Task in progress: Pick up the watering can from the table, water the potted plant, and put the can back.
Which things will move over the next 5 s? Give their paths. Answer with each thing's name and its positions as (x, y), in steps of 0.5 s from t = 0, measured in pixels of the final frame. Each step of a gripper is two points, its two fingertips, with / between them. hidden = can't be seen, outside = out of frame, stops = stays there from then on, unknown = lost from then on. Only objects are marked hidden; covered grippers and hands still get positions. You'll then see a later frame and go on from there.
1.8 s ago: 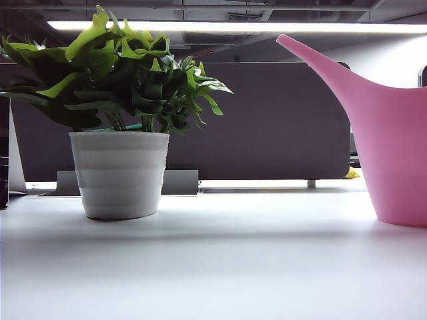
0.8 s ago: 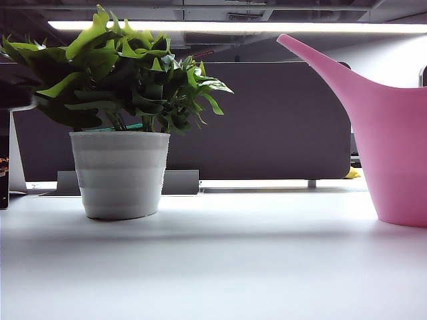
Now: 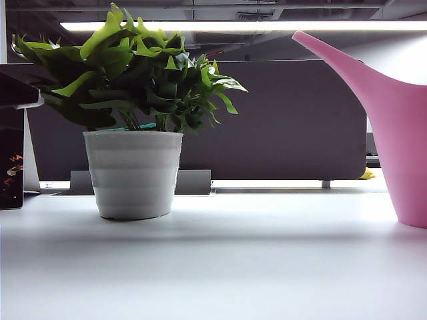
pink watering can: (425, 136) (417, 136) (419, 135) (422, 135) (412, 81) (364, 47) (327, 26) stops
robot's left gripper: (43, 101)/(43, 101) (43, 101)/(43, 101) (43, 101)/(43, 101) (43, 101)/(43, 101) (27, 106)/(27, 106) outside outside stops
robot's right gripper: outside outside outside outside outside (417, 12)/outside outside outside outside outside outside

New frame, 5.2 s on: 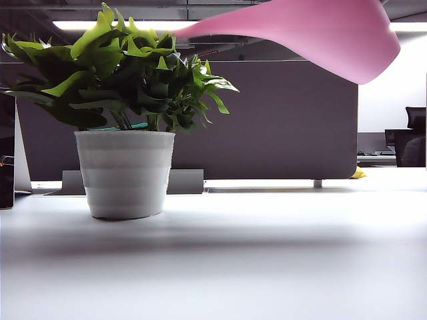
pink watering can: (323, 25) (318, 22) (340, 40) (358, 82) (360, 120) (360, 135) stops
robot's right gripper: outside outside (405, 27)/(419, 27) (423, 81)/outside (423, 115)/outside (422, 125)/outside (423, 127)/outside outside (404, 95)/(405, 96) (390, 98)/(392, 99) (391, 98)/(393, 99)

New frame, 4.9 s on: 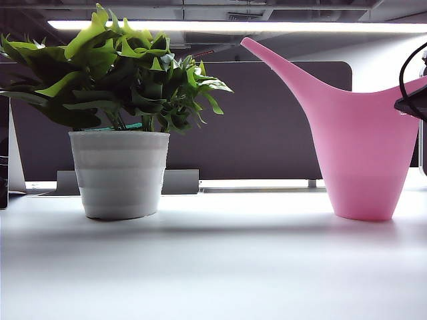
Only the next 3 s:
robot's right gripper: (390, 98)/(391, 99) outside outside outside outside stops

